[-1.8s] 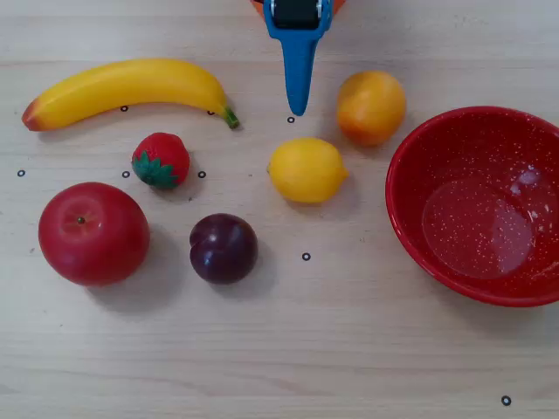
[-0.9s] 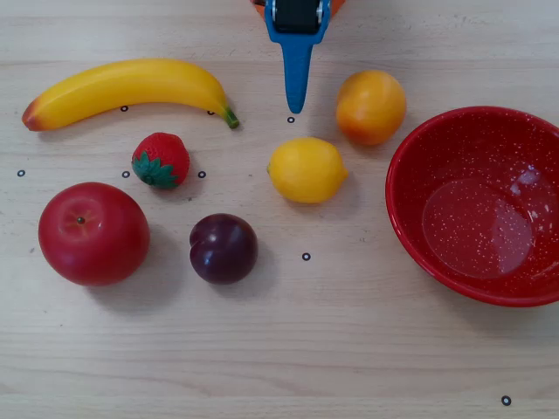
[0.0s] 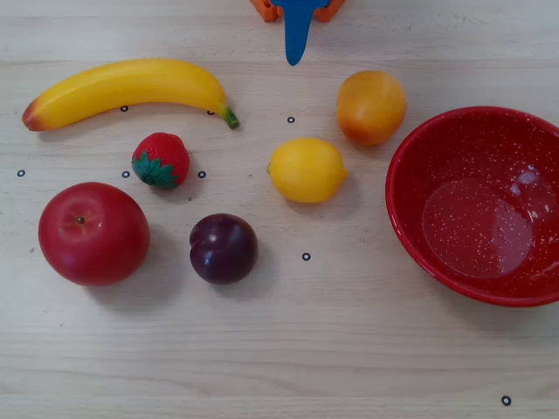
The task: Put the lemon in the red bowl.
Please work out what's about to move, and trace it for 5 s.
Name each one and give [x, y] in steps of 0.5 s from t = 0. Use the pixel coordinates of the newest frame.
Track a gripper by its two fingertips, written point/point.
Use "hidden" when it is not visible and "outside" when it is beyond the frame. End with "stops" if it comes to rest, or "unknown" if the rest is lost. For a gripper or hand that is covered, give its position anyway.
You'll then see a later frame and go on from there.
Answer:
blue robot gripper: [293, 64]/[293, 61] [294, 92]/[294, 88] [301, 138]/[302, 116] [308, 184]/[310, 143] [315, 230]/[318, 170] [317, 244]/[319, 159] [295, 253]/[303, 154] [297, 256]/[305, 151] [298, 257]/[306, 149] [297, 254]/[306, 146] [299, 250]/[306, 144]

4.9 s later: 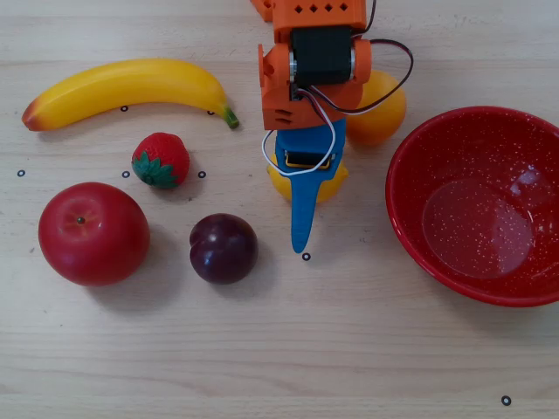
yellow lemon: [307, 170] [307, 170] [307, 170] [307, 170] [303, 169] [299, 169] [308, 142] [403, 84] [526, 106] [526, 199] [530, 230]
blue robot gripper: [299, 251]/[306, 144] [301, 246]/[308, 143] [304, 242]/[311, 143] [307, 238]/[314, 142] [305, 227]/[311, 142] [303, 216]/[308, 142] [314, 191]/[316, 119] [424, 127]/[401, 64] [557, 116]/[494, 88] [557, 193]/[481, 157] [518, 186]/[479, 170]

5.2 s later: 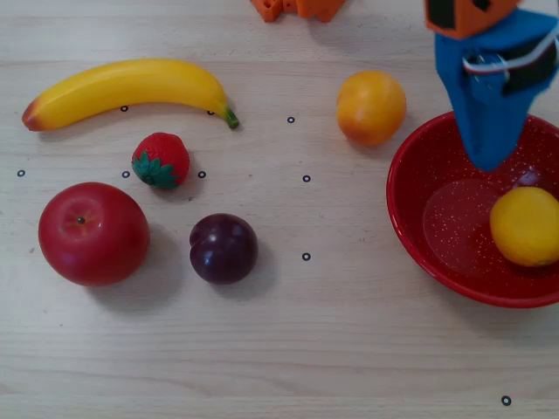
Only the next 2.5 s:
blue robot gripper: [490, 168]/[480, 166] [398, 136]/[393, 132] [306, 103]/[306, 99] [303, 112]/[303, 107] stops

